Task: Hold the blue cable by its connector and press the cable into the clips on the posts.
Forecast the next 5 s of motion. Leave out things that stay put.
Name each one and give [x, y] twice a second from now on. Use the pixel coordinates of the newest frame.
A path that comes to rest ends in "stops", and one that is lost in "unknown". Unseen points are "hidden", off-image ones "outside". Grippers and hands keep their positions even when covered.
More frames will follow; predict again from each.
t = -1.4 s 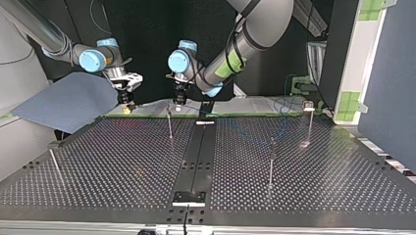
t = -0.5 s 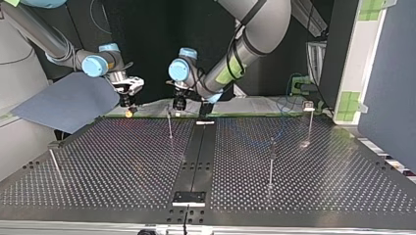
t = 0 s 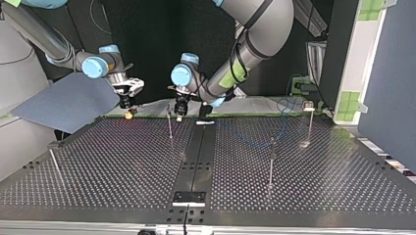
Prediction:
robot's left gripper: [179, 120] [179, 119] [178, 127] [180, 130] [185, 127] [190, 123] [186, 120] [183, 108] [175, 102] stops

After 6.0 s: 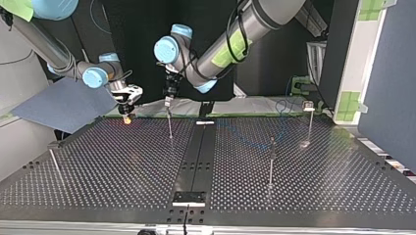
blue cable with connector: [234, 130] [234, 130] [234, 130] [234, 130] [234, 130] [233, 130] [229, 132] [226, 133] stops
robot's left gripper: [169, 102] [171, 105] [174, 103] [182, 95] [190, 86] [201, 75] [217, 65] [230, 58] stops
robot's right gripper: [131, 118] [130, 117] [130, 117] [130, 117] [130, 117] [129, 117] [121, 120] [108, 127] stops

